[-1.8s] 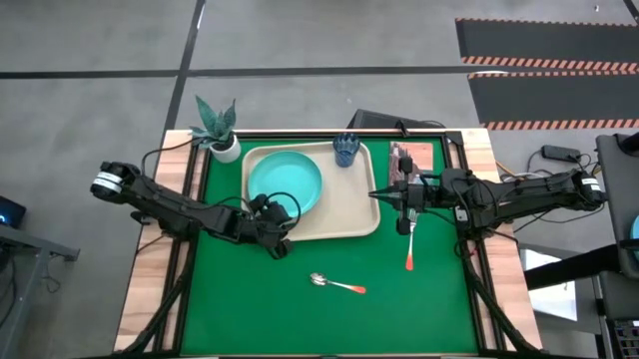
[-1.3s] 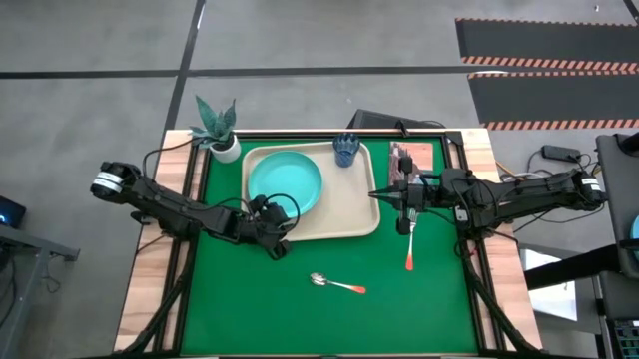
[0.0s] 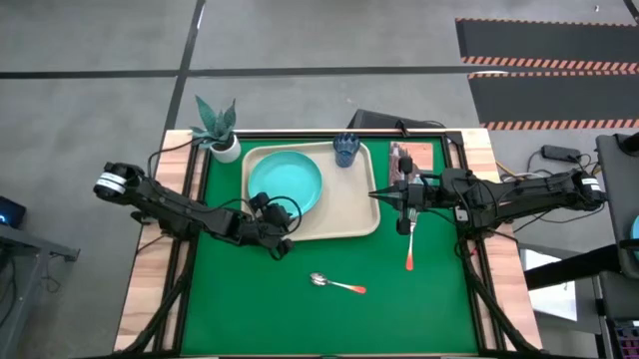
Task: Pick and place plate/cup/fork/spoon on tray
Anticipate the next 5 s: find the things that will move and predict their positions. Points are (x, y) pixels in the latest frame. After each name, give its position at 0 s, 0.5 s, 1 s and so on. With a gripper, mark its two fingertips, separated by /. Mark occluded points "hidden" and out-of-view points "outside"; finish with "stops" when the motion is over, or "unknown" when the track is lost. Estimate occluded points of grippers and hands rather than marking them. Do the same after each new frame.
robot's left gripper: (293, 215)/(295, 218) (293, 219)/(294, 223) (292, 222)/(293, 226) (292, 221)/(293, 225) (289, 214)/(289, 219) (279, 215)/(280, 219) (278, 222)/(278, 226) stops
robot's right gripper: (369, 194)/(369, 194) (369, 195)/(369, 195) (369, 195)/(369, 195) (373, 232)/(373, 232) (361, 247)/(361, 247) (347, 261)/(347, 261) (352, 282)/(352, 282) (339, 284)/(339, 284) (336, 288)/(336, 286) (331, 290)/(331, 278) (328, 288)/(329, 277)

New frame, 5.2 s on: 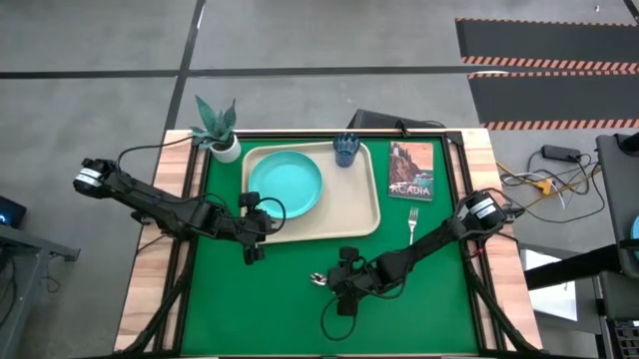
spoon with orange handle: (336, 283) (335, 283) (334, 274) (332, 265) (328, 229) (323, 208) hidden hidden hidden hidden hidden
robot's left gripper: (276, 224)/(277, 228) (277, 224)/(277, 228) (277, 224)/(277, 228) (277, 223)/(277, 227) (269, 198)/(271, 202) (267, 186)/(269, 191) stops
robot's right gripper: (329, 288)/(330, 277) (327, 289)/(328, 279) (328, 285)/(328, 284) (324, 269)/(324, 268) (319, 224)/(319, 224) (322, 198)/(322, 198) (308, 195)/(308, 195) (338, 191)/(338, 191) (349, 190)/(349, 190) (355, 189)/(355, 189) (358, 188)/(358, 188)

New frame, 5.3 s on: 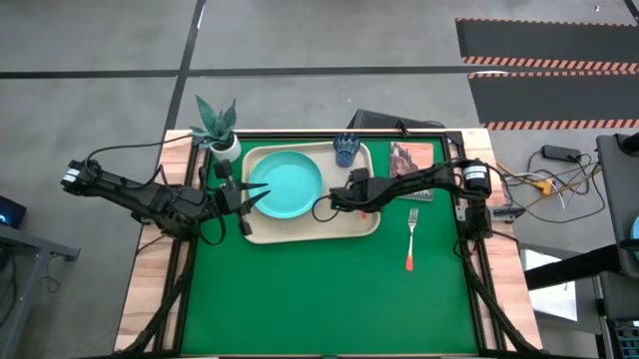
robot's right gripper: (359, 187)/(359, 187) (359, 188)/(359, 187) (359, 187)/(359, 187) (358, 187)/(361, 187) (353, 186)/(360, 185) (348, 204)/(350, 203) (351, 204)/(351, 204) (356, 202)/(356, 202) (360, 201)/(360, 201) (352, 201)/(352, 201) (382, 218)/(382, 218)

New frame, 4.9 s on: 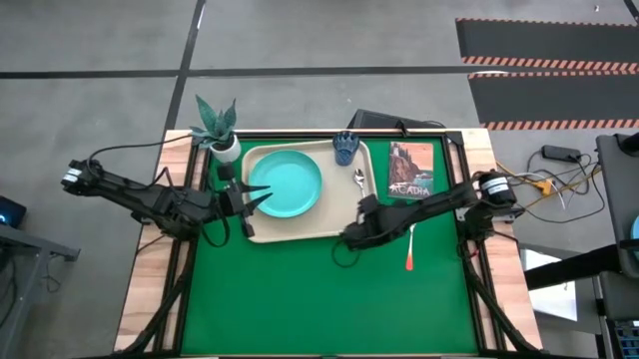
robot's right gripper: (373, 216)/(373, 216) (399, 227)/(399, 227) (407, 223)/(407, 223) (405, 226)/(413, 225) (404, 228)/(414, 228) (407, 232)/(417, 232) (406, 233)/(417, 233) (408, 234)/(413, 234) stops

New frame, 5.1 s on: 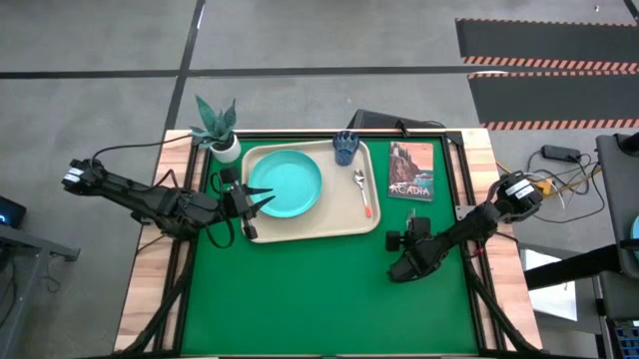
fork with orange handle: (409, 238) (403, 235) (380, 220) (355, 205) (346, 196) (344, 195) (342, 196) stops
robot's right gripper: (411, 235)/(411, 235) (406, 230)/(406, 230) (381, 213)/(381, 213) (354, 198)/(355, 198) (342, 191)/(343, 191) (340, 194)/(340, 194) (338, 192)/(338, 192) stops

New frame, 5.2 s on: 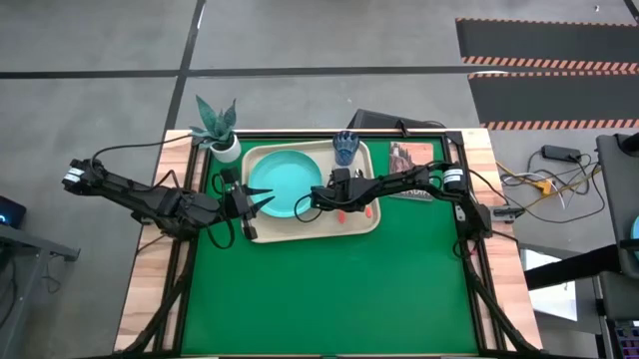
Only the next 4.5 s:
robot's left gripper: (273, 190)/(274, 195) (273, 190)/(274, 195) (273, 190)/(274, 195) (273, 190)/(274, 195) (272, 190)/(274, 195) (264, 219)/(264, 223) (255, 224)/(254, 229) (240, 215)/(240, 219) (248, 219)/(248, 219) (252, 220)/(252, 220)
robot's right gripper: (337, 188)/(337, 188) (336, 188)/(337, 187) (333, 188)/(340, 188) (333, 190)/(342, 189) (344, 199)/(351, 194) (379, 202)/(382, 198) (392, 208)/(393, 206) (410, 202)/(410, 202) (404, 222)/(404, 222) (403, 223)/(403, 223)

